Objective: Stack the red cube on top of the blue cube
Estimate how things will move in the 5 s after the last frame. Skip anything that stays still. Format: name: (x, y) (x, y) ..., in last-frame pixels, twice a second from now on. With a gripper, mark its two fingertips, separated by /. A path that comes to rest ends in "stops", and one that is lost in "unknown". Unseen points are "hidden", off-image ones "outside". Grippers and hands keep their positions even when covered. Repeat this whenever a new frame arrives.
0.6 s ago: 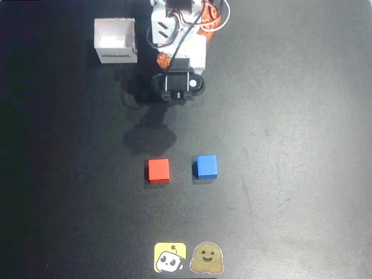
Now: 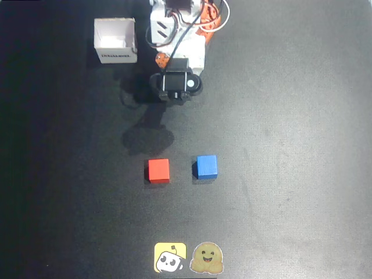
red cube: (159, 171) (159, 171) (159, 171) (159, 171) (159, 171) (159, 171) (161, 170) (163, 169) (171, 168) (186, 165) (202, 163)
robot gripper: (176, 99)/(182, 99) (171, 107)/(178, 108) (166, 115)/(175, 117) (161, 126)/(172, 129) (151, 147)/(170, 149) (141, 168)/(169, 170) (146, 168)/(171, 171) (150, 168)/(173, 172) (160, 168)/(181, 171) (176, 168)/(197, 169) (192, 168)/(213, 168)

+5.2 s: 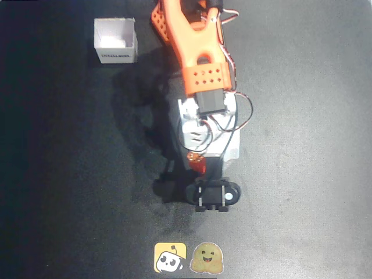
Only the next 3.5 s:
robot gripper: (198, 167)/(219, 167) (199, 168)/(220, 167) (199, 167)/(220, 167) (183, 169)/(220, 167) (180, 143)/(192, 143) (178, 124)/(184, 125) (175, 108)/(182, 109) (174, 99)/(180, 99)

